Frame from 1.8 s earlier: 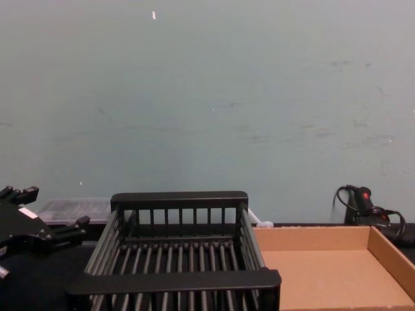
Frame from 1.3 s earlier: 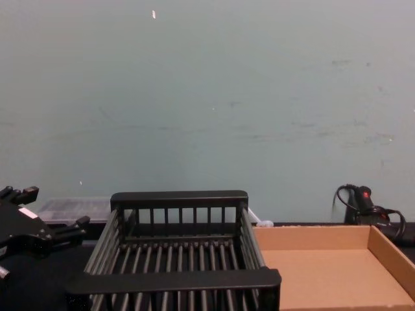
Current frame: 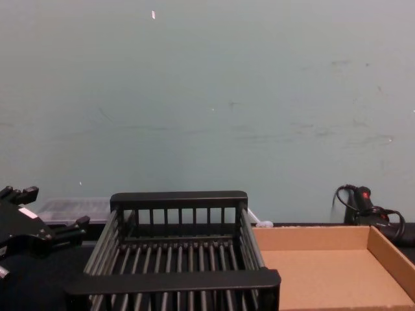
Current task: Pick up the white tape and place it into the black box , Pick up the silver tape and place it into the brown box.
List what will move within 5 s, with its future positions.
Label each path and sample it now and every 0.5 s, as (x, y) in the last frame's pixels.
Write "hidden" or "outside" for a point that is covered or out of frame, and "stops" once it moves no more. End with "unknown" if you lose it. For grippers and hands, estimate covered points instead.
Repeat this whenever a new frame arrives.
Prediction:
dark silver tape roll: hidden hidden hidden hidden (398, 266) (358, 240) (311, 224) (267, 211) (236, 213) (224, 214) (222, 213)

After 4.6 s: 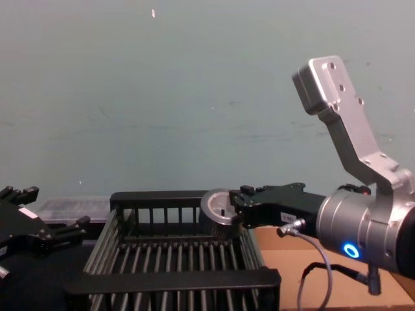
dark silver tape roll: (221, 214) (222, 213) (222, 213) (222, 213) (211, 220) (182, 238) (153, 255) (142, 262) stops

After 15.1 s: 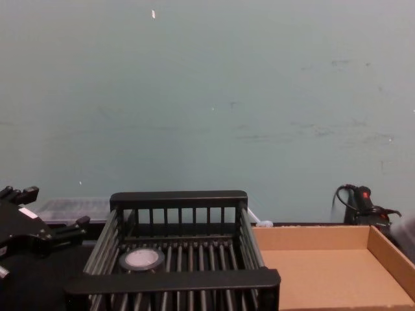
dark silver tape roll: (142, 262) (142, 262) (231, 268) (308, 268) (331, 248) (330, 245) (329, 243) (328, 244) (326, 261) (325, 278) (324, 288)
white tape roll: hidden hidden hidden (308, 268) (331, 248) (330, 245) (329, 243) (328, 244) (326, 261) (325, 278) (324, 288)

